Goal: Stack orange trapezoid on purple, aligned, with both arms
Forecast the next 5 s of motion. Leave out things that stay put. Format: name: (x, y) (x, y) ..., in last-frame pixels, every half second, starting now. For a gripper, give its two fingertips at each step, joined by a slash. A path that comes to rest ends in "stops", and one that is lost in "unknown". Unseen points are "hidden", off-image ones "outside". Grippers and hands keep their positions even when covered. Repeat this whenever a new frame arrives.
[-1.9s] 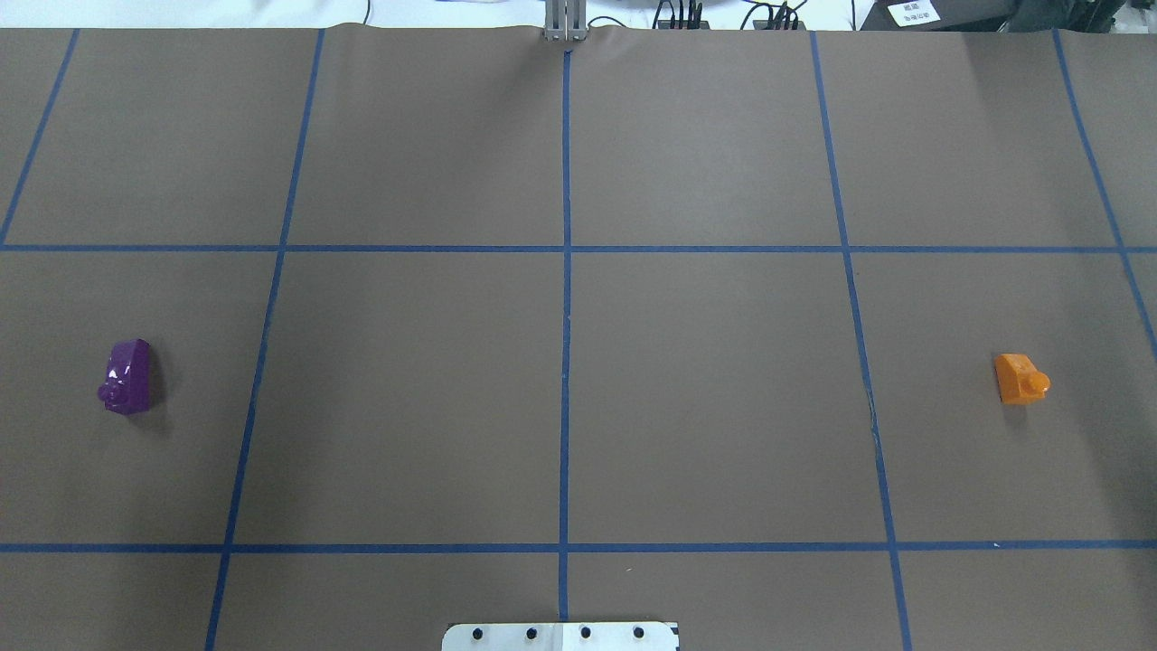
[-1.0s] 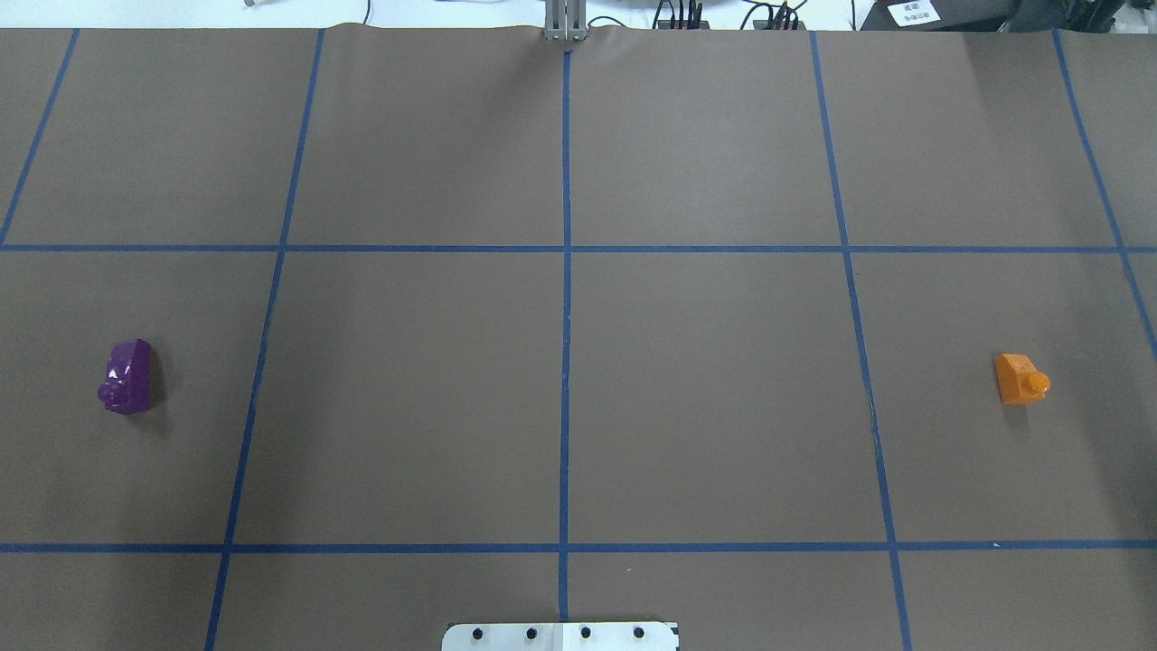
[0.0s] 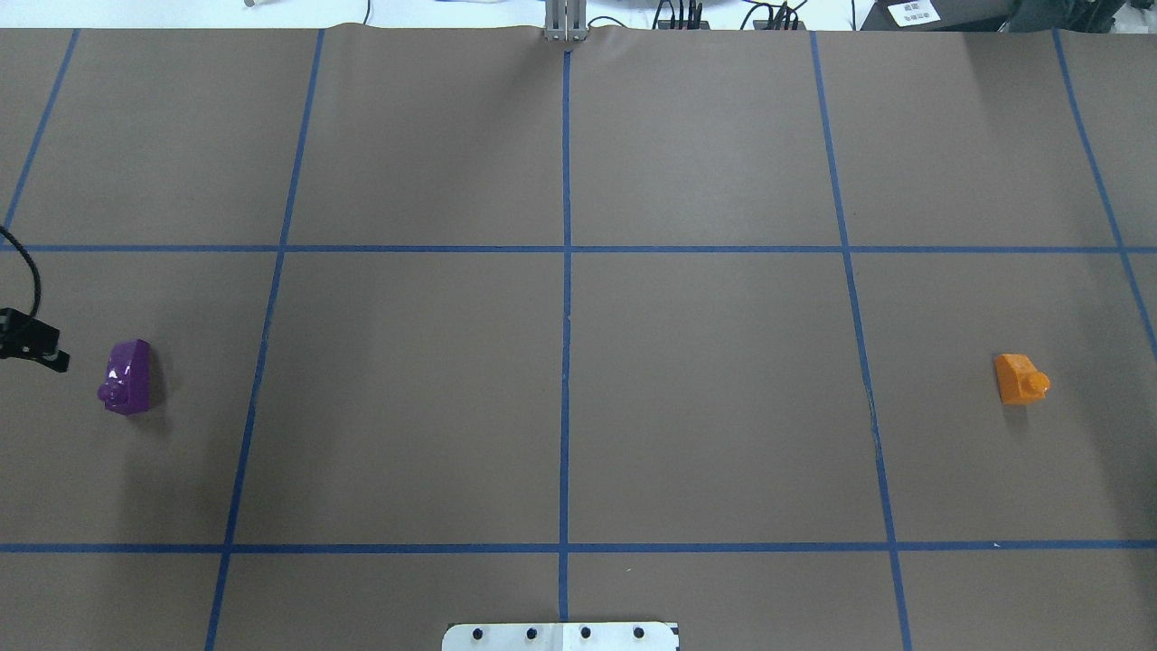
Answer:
purple trapezoid block: (127, 376) (127, 376) (128, 376) (149, 370) (278, 333) (443, 350) (524, 347) (572, 345) stops
robot's left gripper: outside/(58, 366) (84, 399)/(156, 387) (95, 399)/(160, 388) (129, 394)/(155, 389) (264, 351)/(291, 347) (449, 366)/(476, 365) (552, 362)/(578, 363) stops

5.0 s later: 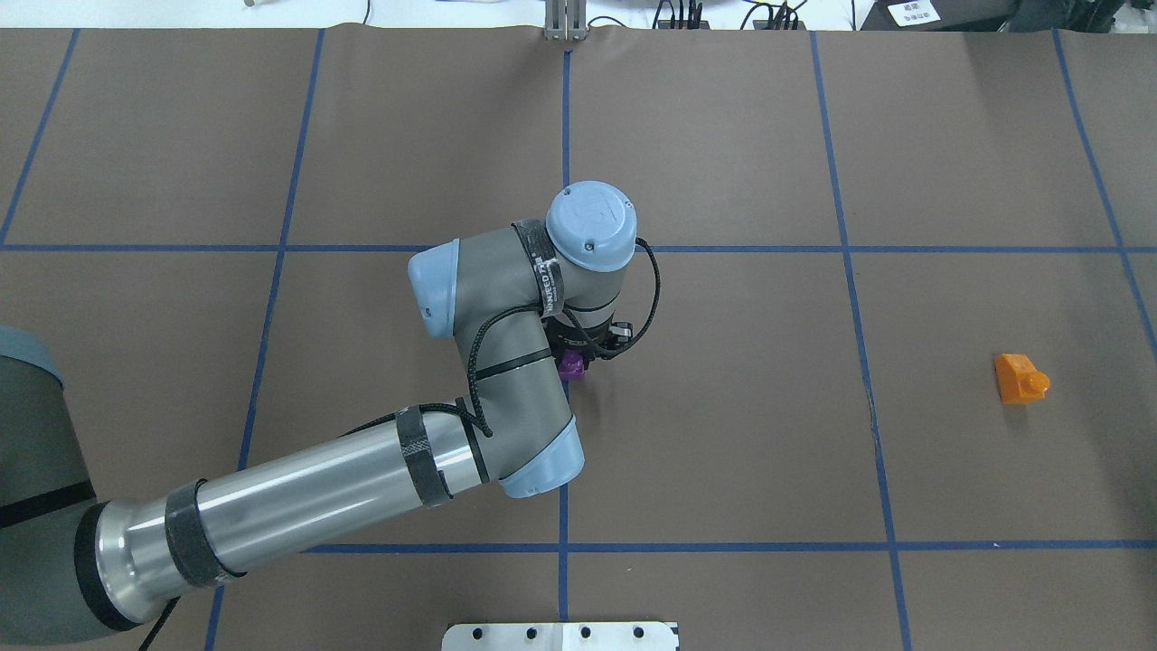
orange trapezoid block: (1020, 378) (1020, 378) (1020, 378) (1020, 378) (1020, 378) (1020, 378) (1020, 378) (1015, 373) (1003, 359) (950, 322) (768, 304)
robot's left gripper: (557, 362)/(581, 363) (547, 361)/(591, 362) (546, 341)/(615, 340) (526, 322)/(601, 318) (524, 320)/(599, 316) (522, 322)/(598, 318) (521, 324)/(597, 319) (521, 324)/(597, 319) (517, 321)/(592, 316) (404, 331)/(480, 334) (284, 336)/(359, 347)
robot's right gripper: outside outside outside (1098, 363)/(1155, 364) (1043, 360)/(1101, 363) (1023, 375)/(1082, 375) (1001, 387)/(1060, 384) (990, 393)/(1039, 389) (997, 388)/(1019, 386) (929, 338)/(952, 336) (746, 307)/(773, 305)

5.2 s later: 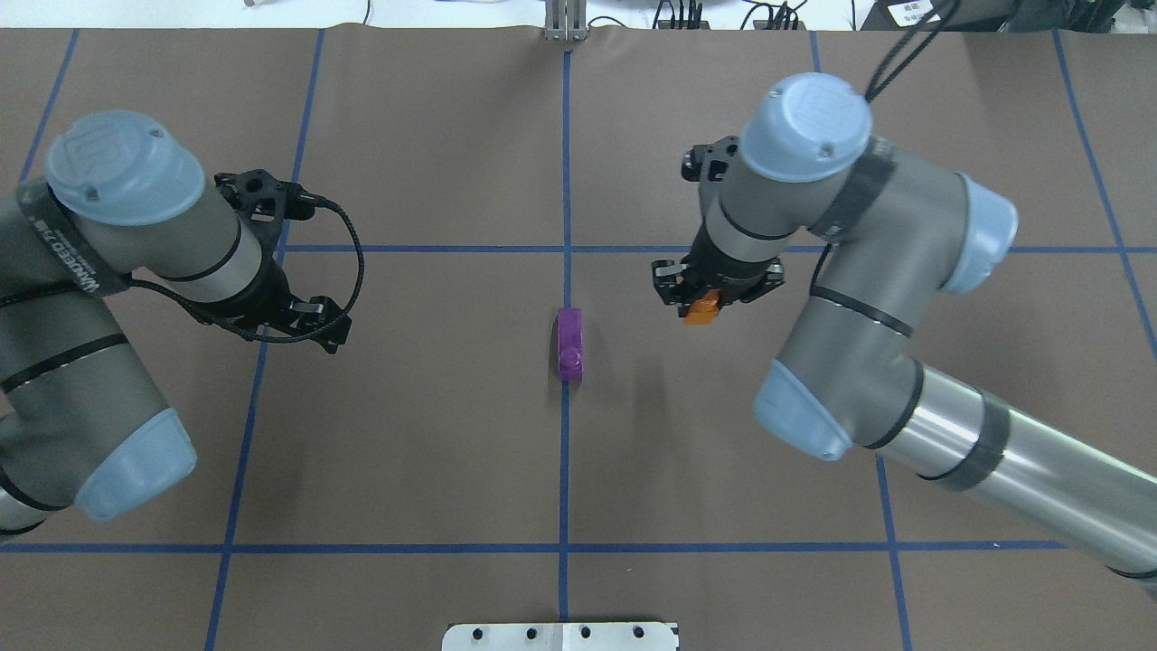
orange trapezoid block: (701, 302) (604, 329) (570, 345) (565, 340) (562, 336) (561, 331) (566, 336) stops
robot's left gripper: (255, 335)/(331, 347) (217, 341)/(291, 353) stops
robot's right gripper: (678, 313)/(704, 312) (578, 338)/(605, 337) (554, 355)/(580, 353) (551, 350)/(578, 349) (543, 348)/(568, 347) (544, 337)/(570, 337) (549, 345)/(575, 344) stops

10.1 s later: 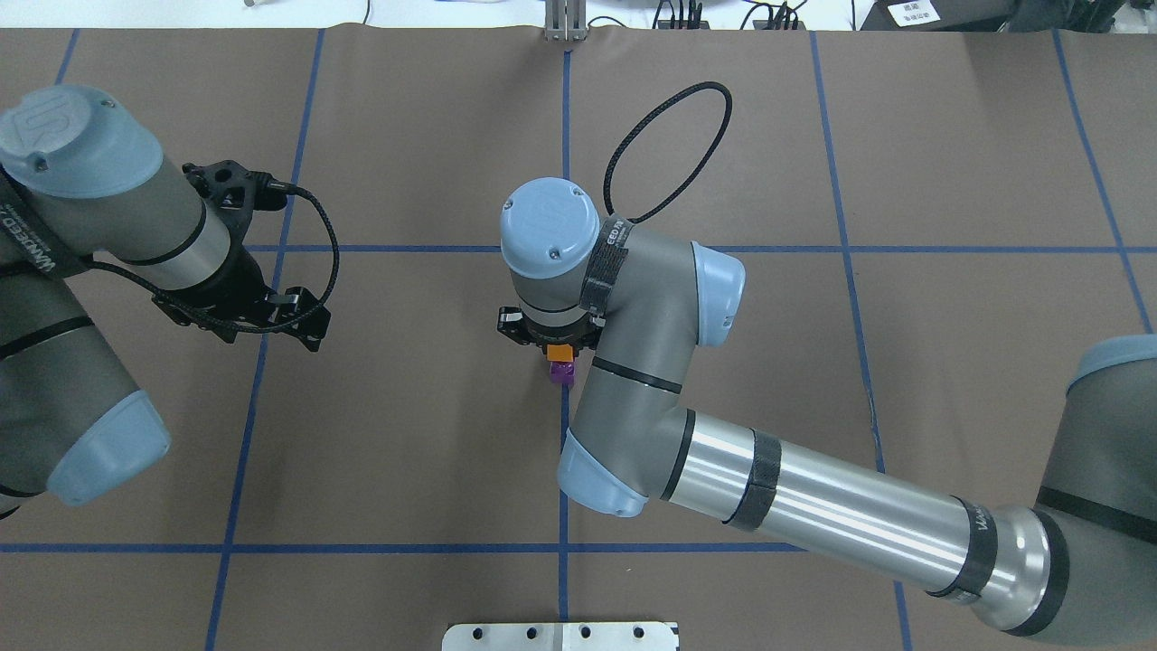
robot's left gripper: (238, 336)/(314, 344) (239, 336)/(315, 345) (243, 334)/(319, 343) (246, 334)/(322, 342) (252, 330)/(330, 338) (258, 326)/(337, 334) (258, 326)/(337, 334) (259, 326)/(338, 334) (258, 326)/(337, 334) (252, 318)/(331, 326) (170, 276)/(251, 290)
robot's right gripper: (546, 349)/(571, 351) (544, 352)/(569, 354) (544, 353)/(569, 356) (544, 351)/(569, 354) (543, 352)/(568, 355) (546, 348)/(570, 352) (546, 349)/(570, 353) (537, 344)/(580, 353) (518, 333)/(585, 347) (540, 309)/(614, 325) (676, 271)/(754, 278)

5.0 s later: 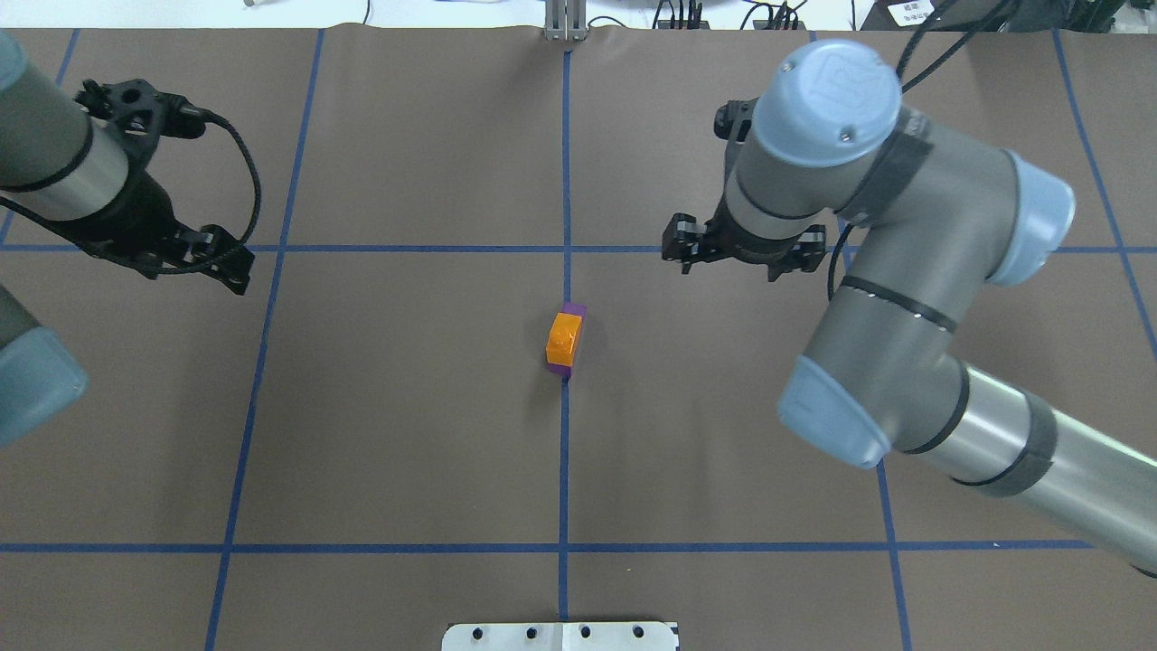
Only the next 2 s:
robot's left gripper: (162, 273)/(243, 288) outside/(61, 250) outside outside outside
robot's right gripper: (685, 269)/(763, 275) (898, 225)/(977, 220) (1114, 215)/outside outside outside

